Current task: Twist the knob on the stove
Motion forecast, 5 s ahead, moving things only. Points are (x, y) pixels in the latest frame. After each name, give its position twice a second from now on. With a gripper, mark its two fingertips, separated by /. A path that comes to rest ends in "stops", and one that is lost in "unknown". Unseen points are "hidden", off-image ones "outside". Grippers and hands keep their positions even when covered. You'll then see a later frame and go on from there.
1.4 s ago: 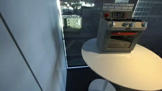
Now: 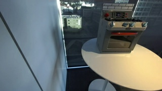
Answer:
gripper: outside outside outside outside/(161, 19) outside/(161, 19) outside/(149, 19) (149, 21)/(135, 20) (137, 22)/(125, 21) (128, 24)/(118, 23) (125, 24)/(116, 23) (125, 24)/(115, 24)

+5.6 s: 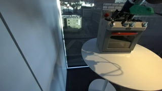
gripper: (121, 24)/(112, 23) (120, 23)/(111, 23) (118, 23)/(109, 24) (115, 24)/(109, 24) (114, 24)/(111, 24) (114, 24)/(112, 24) (114, 24)/(112, 24) (113, 24)/(112, 23) (113, 24)/(112, 23) (113, 24)/(112, 23) (113, 24)/(112, 22)

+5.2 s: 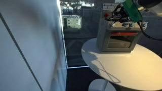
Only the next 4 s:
gripper: (114, 22)/(111, 18) (117, 20)/(111, 11) (124, 20)/(116, 12) (133, 18)/(123, 12) (147, 19)/(133, 14) outside/(150, 15) outside outside outside

